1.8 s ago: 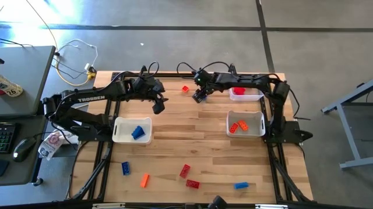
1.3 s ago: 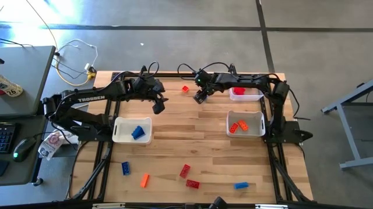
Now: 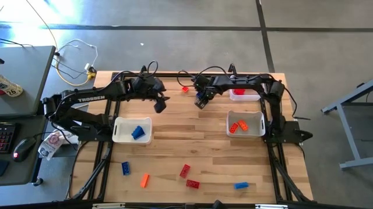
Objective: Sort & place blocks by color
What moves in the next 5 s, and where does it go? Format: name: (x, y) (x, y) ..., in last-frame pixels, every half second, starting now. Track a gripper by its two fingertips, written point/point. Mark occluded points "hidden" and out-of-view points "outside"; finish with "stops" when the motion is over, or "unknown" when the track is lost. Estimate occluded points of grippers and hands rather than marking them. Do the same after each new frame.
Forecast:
blue block: (199, 95) (194, 98) (186, 99) (182, 98) (179, 97) (175, 95) (173, 97) (166, 104) (156, 116) (145, 126) hidden
robot's left gripper: (166, 91)/(169, 98) (168, 90)/(172, 95) (168, 92)/(173, 96) (170, 93)/(175, 97) (171, 94)/(175, 98) (173, 94)/(176, 97) (173, 95)/(175, 97) (165, 102)/(166, 104) (156, 115)/(157, 117) (143, 124)/(145, 126) (137, 126)/(139, 128)
robot's right gripper: (202, 100)/(204, 98) (196, 103)/(198, 100) (190, 104)/(191, 100) (181, 102)/(181, 97) (176, 100)/(176, 95) (175, 98)/(176, 94) (176, 99)/(176, 94) (179, 108)/(180, 100) (182, 125)/(181, 117) (187, 140)/(183, 133) (187, 147)/(184, 139)

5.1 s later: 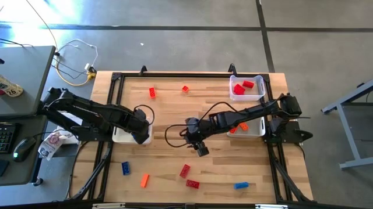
robot's left gripper: (137, 128)/(139, 130) (137, 131)/(139, 134) (135, 131)/(139, 136) (139, 133)/(142, 139) (142, 132)/(146, 139) (142, 133)/(146, 139) (143, 132)/(146, 138) (143, 131)/(147, 137) (143, 130)/(147, 136) (144, 129)/(147, 135) (147, 123)/(150, 130)
robot's right gripper: (188, 147)/(185, 139) (189, 152)/(185, 144) (191, 158)/(187, 150) (189, 162)/(184, 155) (187, 167)/(181, 161) (187, 171)/(181, 166) (188, 173)/(182, 168) (189, 174)/(183, 168) (188, 173)/(184, 169) (187, 171)/(185, 167) (191, 153)/(190, 149)

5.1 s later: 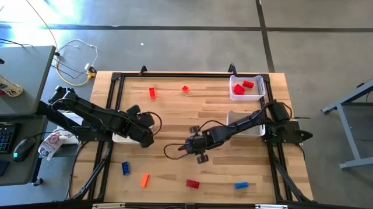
red block: hidden (195, 119) (209, 97) (220, 93) (230, 90) (241, 86) (242, 87) stops
robot's left gripper: (148, 121)/(151, 128) (156, 100)/(160, 107) (159, 84)/(164, 90) (164, 68)/(169, 75) (161, 60)/(166, 67) (158, 57)/(162, 63) (154, 65)/(159, 72) (156, 74)/(160, 80) (155, 84)/(160, 88) (152, 103)/(157, 107) (150, 128)/(156, 131)
robot's right gripper: (192, 149)/(191, 144) (197, 120)/(197, 116) (212, 100)/(213, 96) (230, 85)/(232, 81) (239, 83)/(242, 80) (241, 86)/(244, 84) (240, 89)/(243, 87) (241, 89)/(246, 85) (238, 81)/(243, 78) (232, 79)/(237, 75) (228, 82)/(233, 78)

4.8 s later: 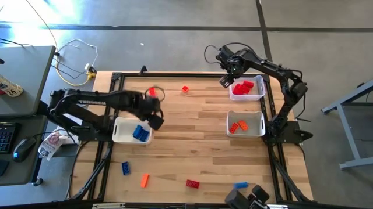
robot's left gripper: (151, 117)/(156, 121) (145, 143)/(151, 146) (142, 164)/(148, 166) (141, 173)/(148, 175) (140, 181)/(147, 182) (138, 182)/(145, 183) (140, 181)/(147, 182) (141, 183)/(149, 184) (138, 174)/(144, 179) (143, 169)/(143, 177) (141, 170)/(140, 178)
robot's right gripper: (230, 81)/(234, 77) (227, 83)/(231, 79) (225, 85)/(229, 80) (225, 85)/(229, 80) (223, 84)/(227, 79) stops

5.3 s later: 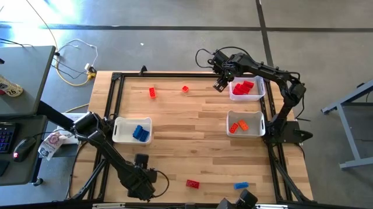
robot's left gripper: (142, 170)/(141, 178) (141, 170)/(139, 178) (141, 172)/(140, 176) (149, 168)/(149, 171) (161, 150)/(161, 152) (177, 127)/(177, 130) (194, 114)/(193, 117) (205, 113)/(205, 116) (210, 111)/(210, 115) (212, 108)/(212, 111) (212, 106)/(212, 109)
robot's right gripper: (222, 84)/(226, 79) (221, 84)/(225, 79) (220, 89)/(223, 84) (219, 97)/(220, 91) (218, 107)/(218, 100) (224, 113)/(223, 106) (226, 113)/(225, 106) (215, 115)/(213, 108) (212, 118)/(210, 110) (213, 112)/(212, 106) (213, 110)/(212, 107)

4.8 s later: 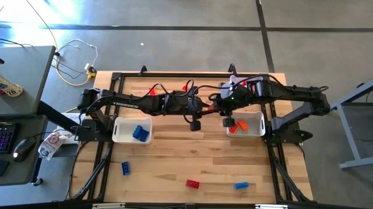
orange block: (213, 108) (216, 108) hidden hidden (251, 127) (252, 129) hidden (252, 129) stops
robot's left gripper: (212, 107)/(212, 110) (210, 103)/(211, 109) (198, 100)/(199, 109) (186, 105)/(187, 113) (179, 107)/(180, 115) (177, 113)/(177, 122) (173, 116)/(174, 124) stops
robot's right gripper: (213, 111)/(212, 108) (214, 109)/(214, 106) (222, 111)/(223, 109) (237, 118)/(238, 115) (247, 125)/(249, 122) (251, 128)/(254, 123) (243, 135)/(246, 129) (245, 159)/(247, 153) (243, 179)/(243, 168) (244, 190)/(243, 179) (245, 190)/(244, 180)

